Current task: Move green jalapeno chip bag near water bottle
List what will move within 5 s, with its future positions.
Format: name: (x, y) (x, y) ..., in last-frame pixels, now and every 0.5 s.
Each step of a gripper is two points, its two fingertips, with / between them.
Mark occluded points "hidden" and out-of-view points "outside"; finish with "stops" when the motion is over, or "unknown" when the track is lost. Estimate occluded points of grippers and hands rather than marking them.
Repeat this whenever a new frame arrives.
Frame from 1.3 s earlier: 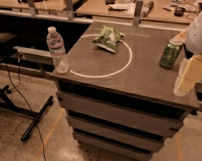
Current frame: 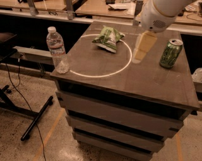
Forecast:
green jalapeno chip bag: (108, 39) (108, 39) (108, 39) (108, 39) (108, 39) (107, 39) (103, 41) (101, 41) (101, 41) (102, 38) (102, 41)
robot gripper with yellow fingers: (136, 62)/(136, 19) (123, 50)/(127, 12) (115, 44)/(122, 11) (109, 46)/(117, 15) (104, 50)/(113, 21) (101, 55)/(110, 27) (103, 53)/(108, 39) (104, 50)/(107, 42) (107, 44)/(109, 39) (111, 41)/(112, 36) (115, 43)/(116, 37)

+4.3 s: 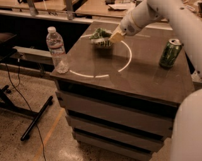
green jalapeno chip bag: (102, 37) (102, 40) (103, 47) (101, 54) (100, 57) (99, 58) (96, 60) (93, 62) (92, 63) (92, 65) (93, 69)
robot gripper with yellow fingers: (110, 40)/(111, 36) (113, 42)/(114, 37) (115, 49)/(116, 43) (113, 56)/(114, 50) (112, 60)/(113, 53) (110, 61)/(111, 54) (106, 63)/(108, 56) (103, 64)/(105, 57) (101, 65)/(103, 58) (100, 69)/(104, 55) (98, 81)/(108, 45)

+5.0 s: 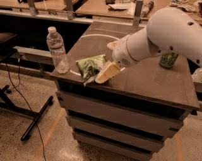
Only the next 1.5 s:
robot gripper with yellow fingers: (98, 81)/(108, 45) (111, 77)/(120, 38) (123, 74)/(132, 30) (131, 71)/(140, 25)

